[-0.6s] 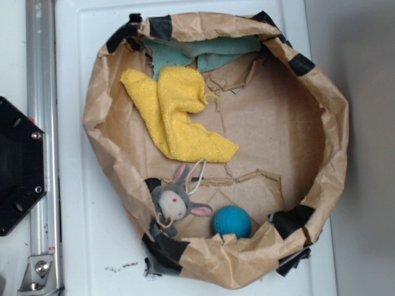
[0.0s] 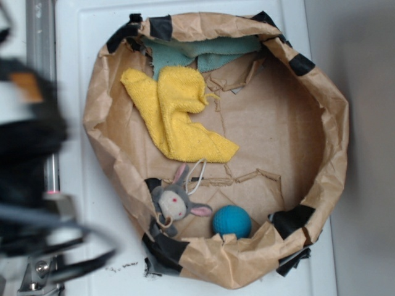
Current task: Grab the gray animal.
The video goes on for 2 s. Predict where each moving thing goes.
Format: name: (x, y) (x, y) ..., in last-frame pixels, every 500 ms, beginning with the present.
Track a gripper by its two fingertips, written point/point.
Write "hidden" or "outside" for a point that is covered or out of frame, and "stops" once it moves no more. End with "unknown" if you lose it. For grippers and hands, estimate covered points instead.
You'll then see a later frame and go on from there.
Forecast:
blue ball: (231, 224) (230, 224) (225, 228) (219, 231) (215, 232)
black robot gripper: outside (200, 215)/(169, 184) (196, 223)/(164, 192) (192, 232)/(160, 201) (189, 237)/(157, 207)

